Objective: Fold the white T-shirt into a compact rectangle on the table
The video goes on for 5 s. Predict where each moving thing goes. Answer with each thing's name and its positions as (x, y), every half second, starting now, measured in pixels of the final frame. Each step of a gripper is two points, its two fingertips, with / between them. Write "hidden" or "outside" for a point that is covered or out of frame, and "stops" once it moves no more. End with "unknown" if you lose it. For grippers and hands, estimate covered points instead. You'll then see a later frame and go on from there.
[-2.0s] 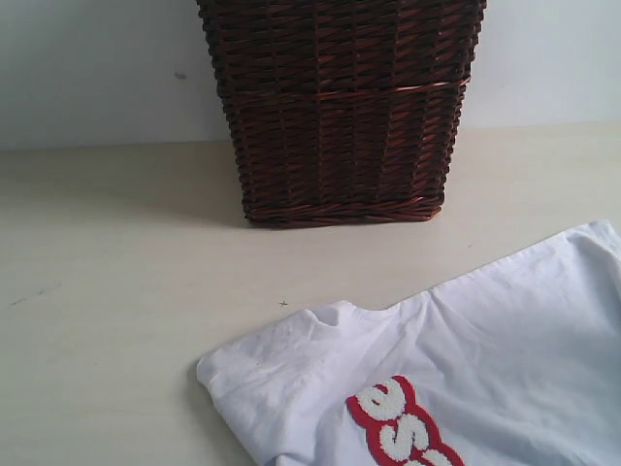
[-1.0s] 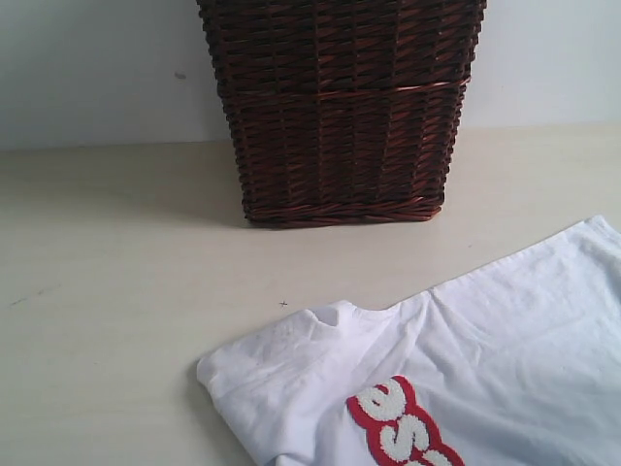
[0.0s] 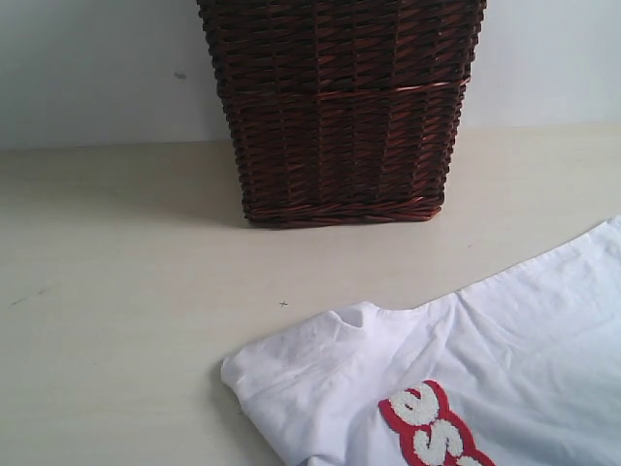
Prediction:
white T-shirt with red lettering: (468, 379) (468, 379) (446, 374) (427, 361) (394, 349) (360, 337) (350, 332) (350, 332) (350, 332) (352, 337) (355, 348)
robot's right gripper: outside (507, 434)/(506, 428) (372, 424)/(373, 420) (277, 251)/(280, 249) (408, 437)/(408, 433) (325, 374)/(327, 371) (323, 305)/(327, 274) outside outside outside outside

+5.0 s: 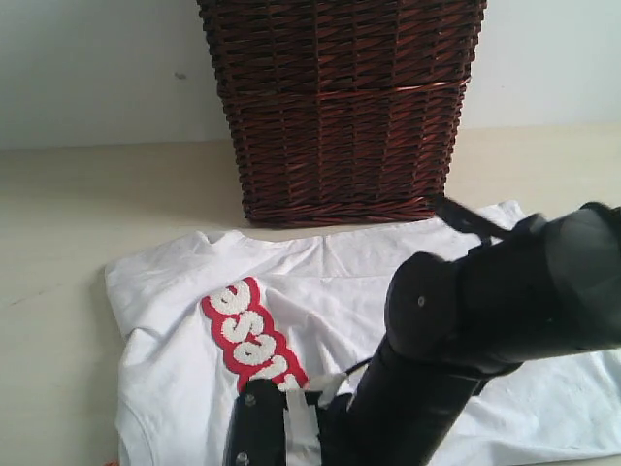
white T-shirt with red lettering: (355, 348) (355, 348) (350, 346) (330, 340) (319, 338) (318, 337) (320, 338) (321, 338) (320, 337) (333, 338) (395, 361)
robot's right gripper: outside (585, 462)/(572, 404) (556, 422)/(555, 411) (537, 336)/(537, 334) (519, 280)/(519, 278) (506, 305)/(512, 266) (521, 314)/(550, 276) (542, 355)/(571, 320) (545, 315)/(546, 314) (600, 392)/(601, 390) outside

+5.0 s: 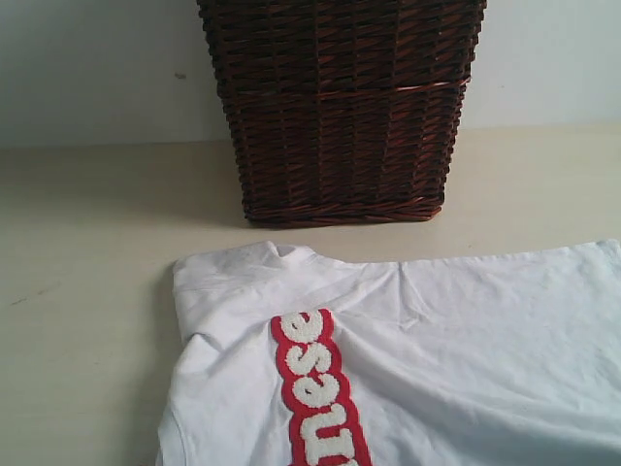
white T-shirt with red lettering: (400, 362) (404, 362) (404, 361) (405, 359) (405, 356) (404, 354) (404, 353) (404, 354) (404, 356) (405, 355) (408, 351)
robot's right gripper: outside (217, 86)/outside (554, 364)/(562, 341) (493, 318)/(493, 318) (478, 275)/(478, 275) (519, 321)/(519, 321) (576, 301)/(576, 299) (607, 442)/(607, 441) (610, 400)/(610, 400) outside outside

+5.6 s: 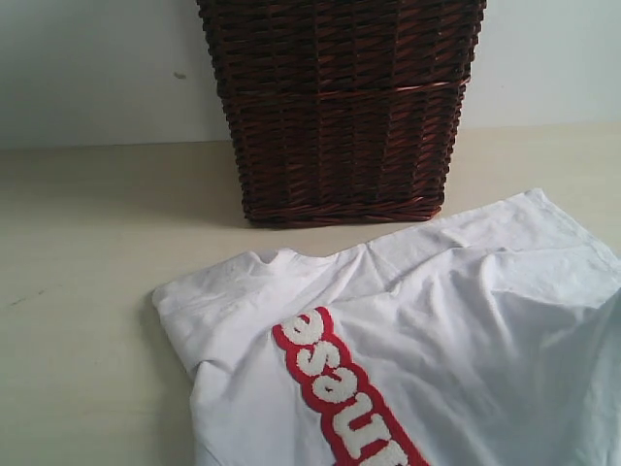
white T-shirt with red lettering: (411, 346) (397, 344) (383, 342) (379, 342) (380, 341) (380, 341) (380, 341) (381, 341) (381, 341) (395, 347) (418, 358)
robot's right gripper: outside (550, 304)/(550, 303) (454, 294)/(458, 289) (467, 255)/(492, 219) (598, 316)/outside (556, 305)/(572, 290) (562, 285)/(562, 285) (563, 327)/(579, 299) (568, 314)/(570, 311) outside outside

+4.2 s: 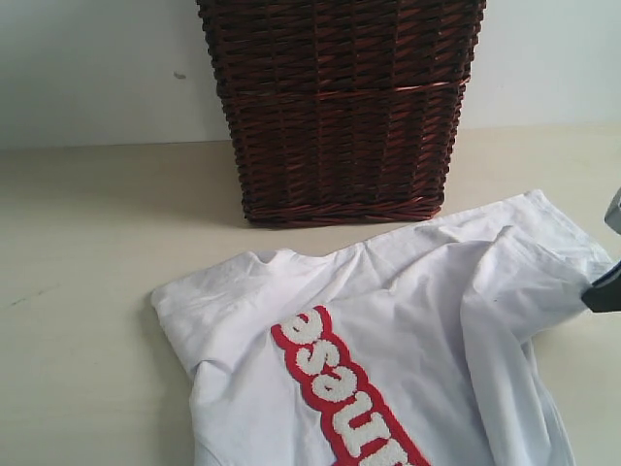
white T-shirt with red lettering: (381, 341) (404, 352) (422, 360) (422, 360) (422, 360) (420, 360) (410, 357) (402, 354) (397, 355) (393, 356) (389, 355)
robot's right gripper: (582, 304)/(584, 301) outside outside outside (487, 314)/(487, 314) (430, 402)/(431, 402) (361, 356)/(361, 356) (284, 413)/(284, 413) outside outside (188, 448)/(188, 447)

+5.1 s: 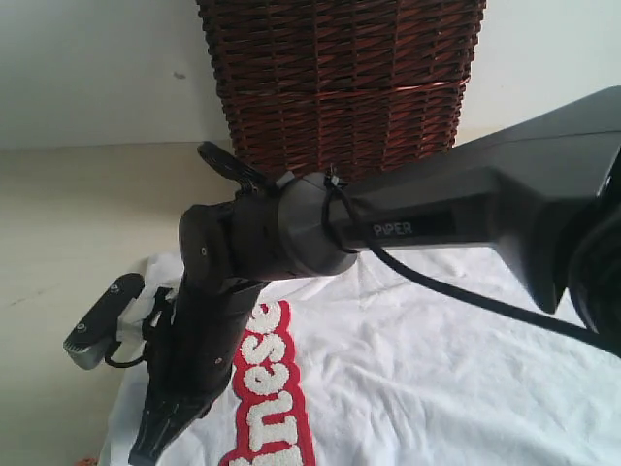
robot's left gripper: outside outside outside outside outside outside outside (21, 259)/(22, 259) (76, 243)/(77, 243) (118, 248)/(139, 263) (154, 265)/(190, 292)
robot's right gripper: (167, 421)/(168, 421) outside outside outside outside stops

